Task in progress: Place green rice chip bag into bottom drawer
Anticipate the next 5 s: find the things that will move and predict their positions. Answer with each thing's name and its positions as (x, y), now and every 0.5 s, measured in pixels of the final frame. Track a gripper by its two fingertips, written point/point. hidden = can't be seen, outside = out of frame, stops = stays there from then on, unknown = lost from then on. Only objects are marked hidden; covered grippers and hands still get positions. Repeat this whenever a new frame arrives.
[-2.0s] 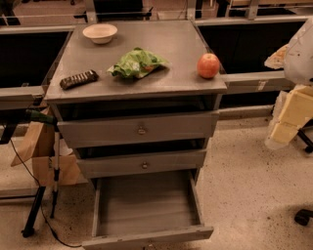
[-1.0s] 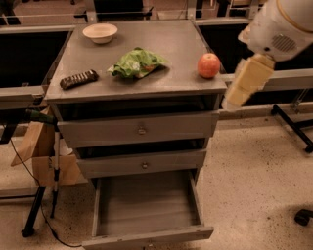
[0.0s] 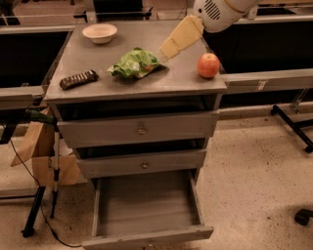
robot gripper with yellow fingers: (160, 59)/(204, 17) (155, 61)/(200, 21) (142, 65)/(191, 30) (120, 63)/(174, 44) (105, 61)/(164, 53) (95, 62)/(153, 60) (91, 67)/(147, 65) (93, 71)/(145, 69) (101, 76)/(140, 71) (104, 75)/(133, 70) (116, 68)/(135, 62)

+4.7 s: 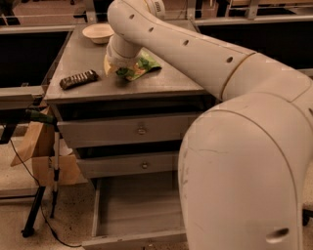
green rice chip bag: (134, 65) (138, 55) (149, 37) (164, 26) (164, 54) (156, 82) (150, 90) (148, 95) (149, 110) (147, 127) (140, 149)
robot gripper with yellow fingers: (108, 75)/(132, 69) (120, 64)/(137, 59) (135, 50)/(150, 43) (154, 42)/(167, 33) (160, 68)/(169, 58) (157, 94)/(163, 83) (154, 102)/(159, 91) (151, 107)/(157, 97) (152, 125)/(157, 115) (149, 143)/(153, 134) (138, 164)/(141, 155)

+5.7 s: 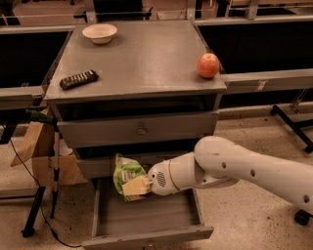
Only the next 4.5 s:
green rice chip bag: (131, 178) (127, 180) (124, 182) (121, 185) (122, 189) (122, 193) (124, 197) (126, 200) (128, 205) (130, 208)
robot gripper with yellow fingers: (124, 190)/(126, 183) (120, 190)/(123, 183) (117, 190)/(119, 184) (114, 190)/(118, 185) (114, 193)/(119, 189) (114, 195)/(120, 193) (115, 198)/(122, 196) (118, 202)/(125, 201) (116, 203)/(130, 205) (113, 203)/(134, 208)

